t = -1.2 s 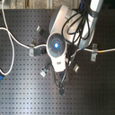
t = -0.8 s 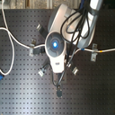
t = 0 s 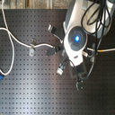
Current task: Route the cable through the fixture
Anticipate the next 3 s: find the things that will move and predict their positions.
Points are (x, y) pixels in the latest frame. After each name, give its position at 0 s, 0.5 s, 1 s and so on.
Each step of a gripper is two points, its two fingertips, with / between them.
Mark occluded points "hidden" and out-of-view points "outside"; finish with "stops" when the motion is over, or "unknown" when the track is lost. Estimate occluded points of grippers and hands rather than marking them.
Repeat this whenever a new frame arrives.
robot's right gripper: (69, 46)/(69, 45) (65, 42)/(65, 41) (60, 41)/(60, 39) (58, 40)/(59, 39) (58, 40)/(58, 39) (56, 40)/(57, 39) (57, 43)/(58, 42)

